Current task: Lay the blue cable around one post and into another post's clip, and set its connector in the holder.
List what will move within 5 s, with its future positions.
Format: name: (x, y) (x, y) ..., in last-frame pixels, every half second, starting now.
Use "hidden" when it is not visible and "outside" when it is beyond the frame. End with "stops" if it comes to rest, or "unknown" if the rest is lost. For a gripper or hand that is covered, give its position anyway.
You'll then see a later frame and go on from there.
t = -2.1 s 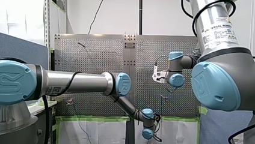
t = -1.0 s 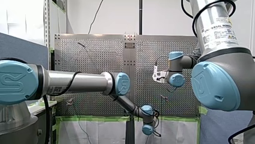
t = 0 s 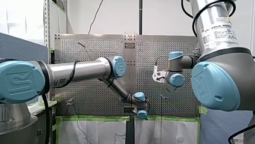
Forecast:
blue cable: (124, 127) (123, 124) (120, 121) (118, 118) (117, 115) (116, 111) (115, 108) (114, 105) (112, 101) (110, 98) (108, 95)
robot's left gripper: (143, 97) (145, 89) (140, 88) (133, 91) (129, 86) (123, 80) (122, 79) (118, 77) (113, 76) (106, 73) (98, 69)

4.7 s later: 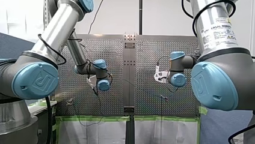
blue cable: (109, 96) (108, 95) (108, 94) (109, 93) (109, 89) (109, 86) (109, 84) (108, 82) (107, 80) (107, 79) (107, 77)
robot's left gripper: (103, 71) (94, 71) (100, 73) (104, 74) (106, 69) (103, 63) (99, 57) (94, 58) (91, 58) (89, 55) (93, 51)

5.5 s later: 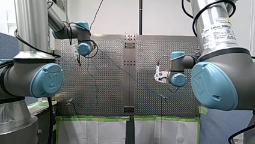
blue cable: (108, 73) (108, 71) (107, 68) (106, 67) (105, 66) (105, 66) (103, 67) (102, 66) (102, 66) (101, 67) (101, 68)
robot's left gripper: (93, 44) (91, 41) (88, 37) (85, 35) (82, 34) (79, 34) (76, 37) (72, 29) (73, 33) (70, 36) (70, 40)

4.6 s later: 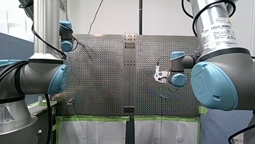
robot's left gripper: (71, 37) (69, 40) (71, 49) (73, 50) (74, 52) (73, 51) (74, 58) (76, 68) (76, 71) (79, 74) (80, 79)

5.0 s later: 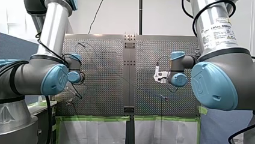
robot's left gripper: (80, 79) (84, 83) (86, 87) (85, 87) (84, 93) (85, 94) (83, 90) (84, 87) (87, 82) (88, 71) (91, 70)

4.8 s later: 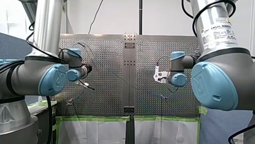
robot's left gripper: (90, 68) (94, 74) (97, 78) (101, 79) (104, 86) (106, 76) (94, 79) (90, 80) (92, 80) stops
robot's right gripper: (165, 76) (165, 76) (163, 76) (157, 76) (151, 77) (145, 79) stops

